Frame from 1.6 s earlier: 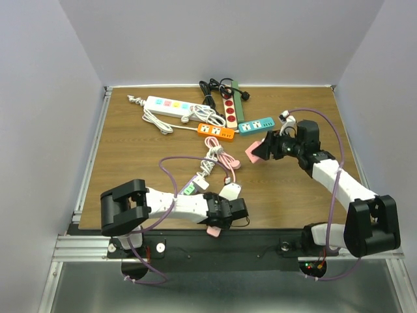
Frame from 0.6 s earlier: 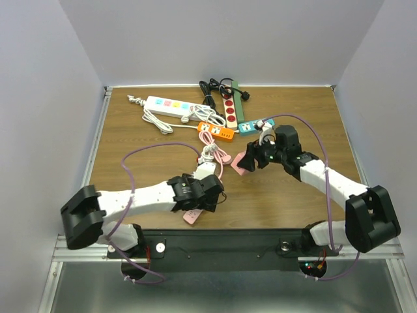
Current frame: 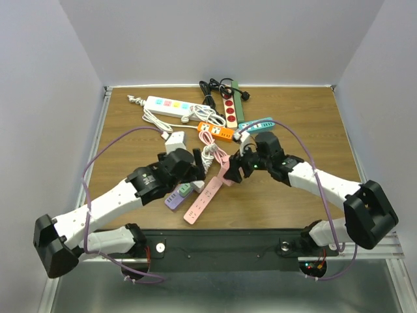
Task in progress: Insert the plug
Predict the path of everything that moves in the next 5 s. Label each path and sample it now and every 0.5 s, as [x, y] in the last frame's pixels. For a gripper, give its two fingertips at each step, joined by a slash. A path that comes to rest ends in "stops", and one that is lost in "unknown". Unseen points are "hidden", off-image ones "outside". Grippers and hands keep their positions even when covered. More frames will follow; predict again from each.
pink cube adapter: [227, 173] [220, 179] [212, 184] [209, 186] [207, 186] [206, 186] [205, 186] [204, 186] [203, 185] stops
small green plug: [185, 190] [185, 190] [185, 189] [184, 189] [183, 188] [182, 187] [181, 186] stops
white rectangular charger: [197, 185] [197, 184] [196, 182] [195, 182] [194, 181] [193, 181] [192, 181] [192, 181] [192, 180] stops
robot's left gripper: [181, 171]/[204, 169] [167, 160]/[188, 155] [164, 159]/[184, 153] [163, 159]/[183, 152] [163, 159]/[183, 153] [162, 158]/[183, 152] [162, 158]/[182, 152] [161, 158]/[181, 152] [160, 157]/[180, 151] [160, 149]/[180, 144] [157, 146]/[177, 142]
robot's right gripper: [223, 175]/[231, 166] [209, 186]/[216, 173] [206, 191]/[212, 178] [205, 191]/[211, 178] [204, 191]/[210, 178] [203, 192]/[209, 179] [203, 189]/[211, 177] [204, 189]/[213, 177] [202, 189]/[211, 177] [201, 189]/[211, 178] [198, 191]/[208, 181]

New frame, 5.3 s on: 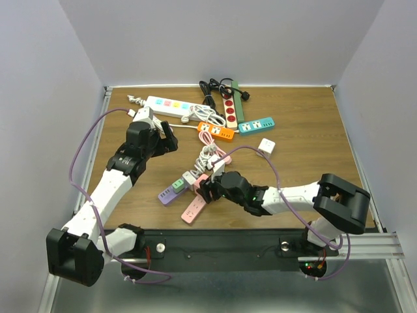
pink cube adapter: [201, 184] [195, 182] [197, 185] [199, 188] [201, 190] [200, 192] [200, 193] [202, 195] [201, 198] [201, 198] hidden
pink power strip: [200, 201] [197, 202] [196, 203] [196, 204] [195, 205] [195, 205] [195, 205] [194, 207] stops
purple power strip: [177, 188] [169, 183] stops
small green plug: [178, 186] [170, 179] [171, 182] [172, 184] [174, 188] stops
white rectangular charger: [189, 179] [182, 176] [183, 179] [185, 182] [186, 186] stops
bundled pink cord: [214, 148] [215, 149] [217, 151] [219, 153] [220, 154] [220, 154] [220, 155] [222, 157] stops
robot's right gripper: [198, 194]/[208, 183] [190, 188]/[201, 179] [198, 194]/[209, 186] [195, 197]/[207, 190] [195, 200]/[208, 193] [194, 201]/[209, 195] [194, 203]/[209, 196] [195, 208]/[209, 202] stops

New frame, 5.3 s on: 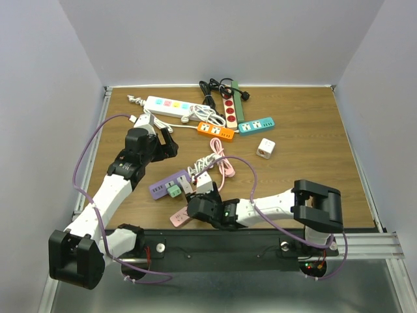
pink cube adapter: hidden [196, 198] hidden [201, 211] [201, 211] [201, 211] [201, 211] [201, 209] [202, 205] [203, 201] [203, 200]
pink power strip: [193, 208] [189, 208] [190, 212] [194, 220] [194, 220] [194, 220] [194, 220] [195, 219] [197, 215] [199, 210] [199, 209]
white rectangular charger: [186, 186] [184, 185] [184, 187] [182, 190] [182, 190] [182, 190] [182, 190] [182, 192] [183, 199] [188, 204] [188, 205]
bundled pink cord: [222, 157] [222, 158] [223, 161] [226, 168] [226, 168] [226, 168] [226, 168] [226, 166] [224, 159] [222, 151] [222, 151]
robot's left gripper: [158, 149]/[177, 146] [159, 149]/[178, 146] [159, 148]/[177, 145] [158, 147]/[177, 144] [158, 147]/[177, 144] [158, 146]/[177, 143] [186, 158]/[206, 164] [193, 172]/[213, 178] [199, 181]/[218, 188] [197, 180]/[217, 187] [199, 183]/[219, 191]
robot's right gripper: [193, 209]/[207, 202] [188, 208]/[202, 201] [189, 209]/[203, 202] [190, 217]/[208, 211] [201, 231]/[222, 224] [209, 200]/[230, 196] [231, 174]/[252, 172] [221, 180]/[239, 176] [223, 167]/[225, 167] [221, 160]/[224, 160] [221, 160]/[224, 160]

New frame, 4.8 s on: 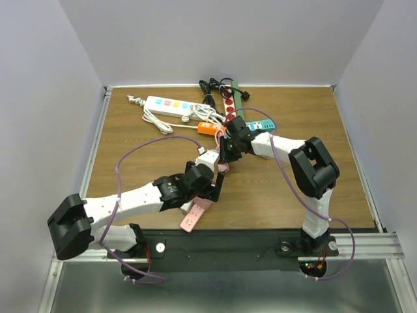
pink power strip: [199, 209] [199, 209] [199, 209] [200, 210] [206, 212] [217, 208] [222, 199] [223, 199] [223, 199] [224, 198] [226, 192]
bundled pink cord: [222, 151] [222, 151] [222, 151] [222, 151] [222, 150] [225, 146] [230, 140] [230, 140] [230, 140] [231, 140] [240, 136]
robot's left gripper: [200, 182]/[219, 190] [198, 184]/[218, 191] [200, 191]/[214, 197] [201, 192]/[216, 199] [204, 195]/[219, 200] [214, 191]/[229, 194] [218, 184]/[233, 188] [219, 185]/[234, 189] [218, 187]/[234, 190] [219, 186]/[234, 191] [222, 180]/[236, 185]
robot's right gripper: [221, 160]/[224, 160] [221, 160]/[224, 160] [221, 160]/[224, 160] [221, 160]/[224, 160] [222, 160]/[224, 160] [227, 155]/[230, 155] [232, 150]/[235, 150] [233, 149]/[236, 150] [233, 149]/[236, 150] [233, 149]/[236, 150] [247, 122]/[266, 126]

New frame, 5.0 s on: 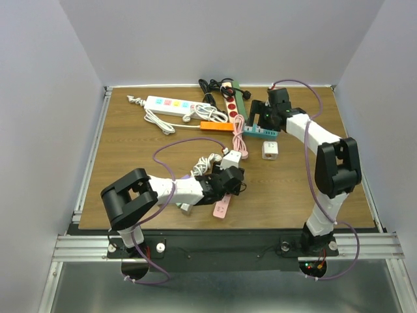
pink power strip: [226, 193] [230, 185] stops
white cube adapter: [270, 151] [270, 151] [270, 151] [270, 151] [270, 151] [269, 151] [261, 145] [250, 135] [247, 134] stops
robot's left gripper: [221, 181]/[236, 185] [227, 169]/[242, 174] [218, 168]/[238, 175] [222, 159]/[241, 167] [222, 150]/[242, 158] [221, 151]/[241, 159] [224, 146]/[243, 156] [227, 130]/[248, 142] [233, 125]/[253, 141] [237, 129]/[255, 145] [236, 128]/[252, 143]
robot's right gripper: [247, 124]/[265, 127] [256, 122]/[275, 126] [271, 128]/[290, 133] [261, 145]/[280, 148] [260, 145]/[278, 148] [261, 145]/[275, 147] [251, 139]/[262, 142] [241, 123]/[249, 132] [241, 124]/[247, 135] stops

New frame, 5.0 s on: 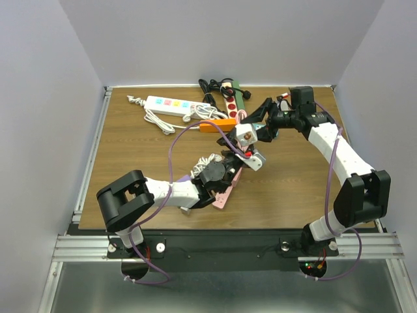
white cube adapter: [246, 135] [248, 140] [252, 151] [256, 162] [255, 172] [244, 179] [244, 182] [243, 183] [242, 182] [241, 180] [240, 184]
robot's left gripper: [236, 128]/[252, 143] [239, 133]/[250, 146] [243, 147]/[252, 161] [247, 155]/[255, 170] [247, 164]/[252, 179] [238, 174]/[240, 187] [239, 177]/[239, 190] [237, 178]/[238, 191] [233, 178]/[235, 191] [231, 173]/[236, 189] [215, 164]/[226, 178]
robot's right gripper: [240, 122]/[245, 135] [242, 128]/[248, 140] [240, 141]/[249, 153] [248, 144]/[259, 153] [261, 134]/[278, 131] [255, 163]/[262, 147] [240, 179]/[244, 161] [237, 186]/[242, 168] [236, 184]/[239, 174] [236, 182]/[240, 171] [236, 184]/[243, 174]

